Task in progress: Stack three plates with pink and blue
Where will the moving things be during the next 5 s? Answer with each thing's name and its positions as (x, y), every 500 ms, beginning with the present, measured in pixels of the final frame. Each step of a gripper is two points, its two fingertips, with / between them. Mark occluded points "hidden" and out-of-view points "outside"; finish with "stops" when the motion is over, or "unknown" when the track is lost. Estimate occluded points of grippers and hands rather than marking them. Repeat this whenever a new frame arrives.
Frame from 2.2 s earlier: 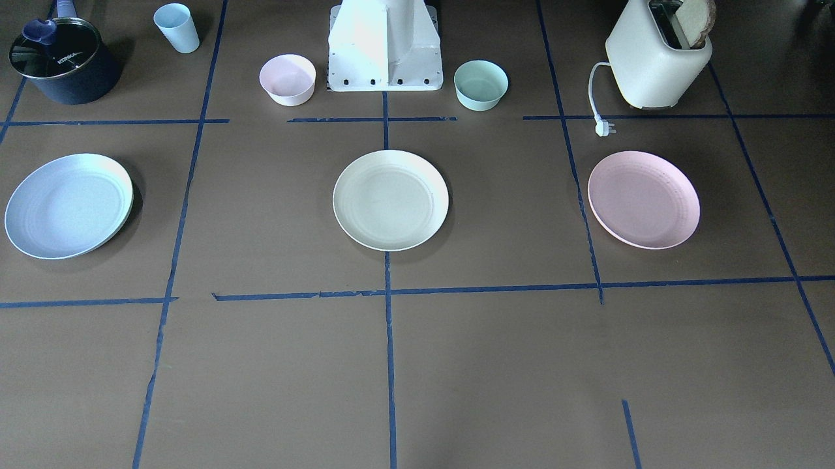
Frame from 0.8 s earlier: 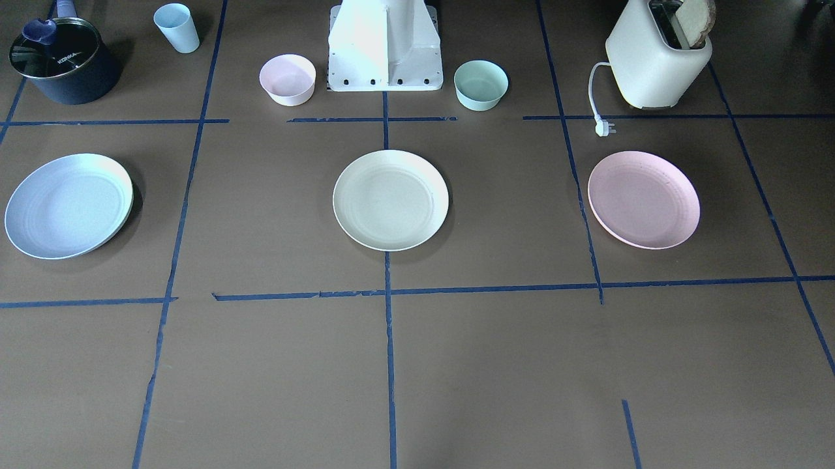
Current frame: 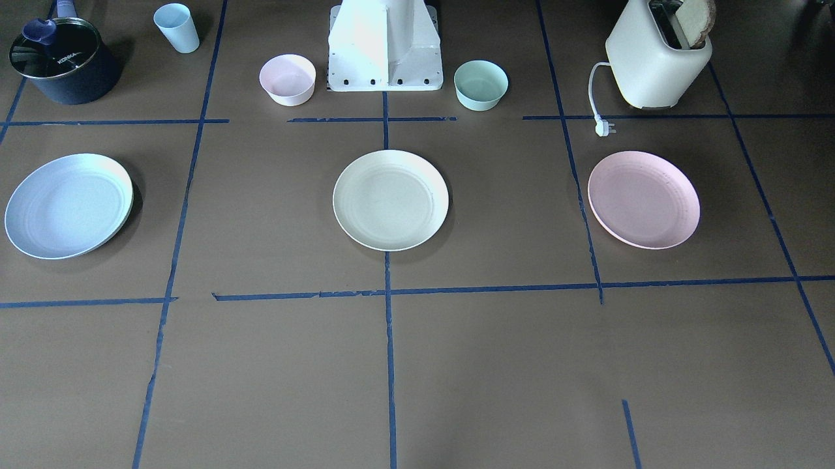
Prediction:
pink plate: (643, 199) (643, 199) (643, 199) (643, 199) (643, 199) (642, 198) (640, 197) (621, 199) (561, 206) (500, 214) (456, 214)
robot's left gripper: outside (802, 172)/(767, 170) (752, 181)/(717, 183) (714, 188)/(681, 191) (707, 191)/(676, 194) (701, 193)/(673, 195) (687, 195)/(681, 195) (696, 184)/(695, 184) (685, 203)/(684, 203) (578, 204)/(577, 205) (479, 181)/(477, 181)

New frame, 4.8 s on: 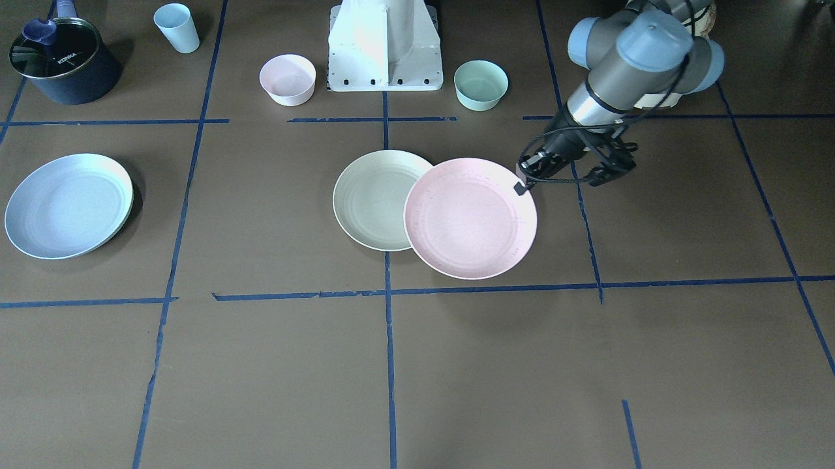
pink plate: (470, 218) (442, 211) (414, 204) (391, 198) stops
light blue plate: (69, 206) (69, 206) (69, 206) (69, 206) (69, 206) (69, 206) (70, 206) (78, 210) (115, 211) (186, 208) (256, 205)
robot's left gripper: (519, 193)/(517, 193) (455, 171)/(454, 171) (447, 165)/(443, 166) (458, 151)/(432, 157) (485, 128)/(447, 135) (512, 118)/(471, 125) (530, 117)/(488, 124) (582, 129)/(537, 136) (680, 144)/(625, 148) (787, 158)/(729, 155) outside/(789, 170)
robot's right gripper: outside outside outside outside (4, 222)/outside (22, 216)/outside (12, 215)/outside (15, 211)/(11, 211) (19, 209)/(17, 210) (53, 223)/(51, 223) (168, 211)/(166, 211)

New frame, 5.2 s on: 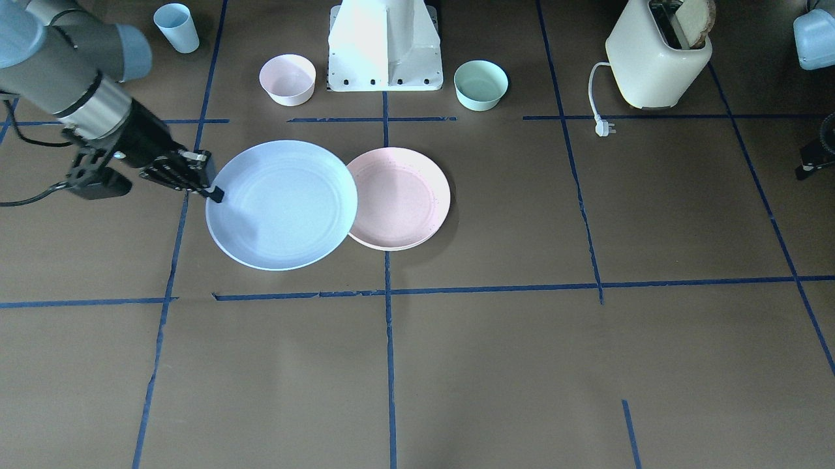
light blue plate: (280, 205) (331, 193) (382, 182) (389, 190) stops
robot's left gripper: outside/(798, 176) outside/(805, 181) outside/(815, 181) outside/(825, 180) outside outside outside stops
robot's right gripper: (213, 200)/(211, 200) (314, 176)/(312, 176) (335, 172)/(332, 172) (339, 172)/(327, 173) (334, 176)/(295, 177) (247, 194)/(195, 197) (97, 212)/(38, 221) outside outside outside outside

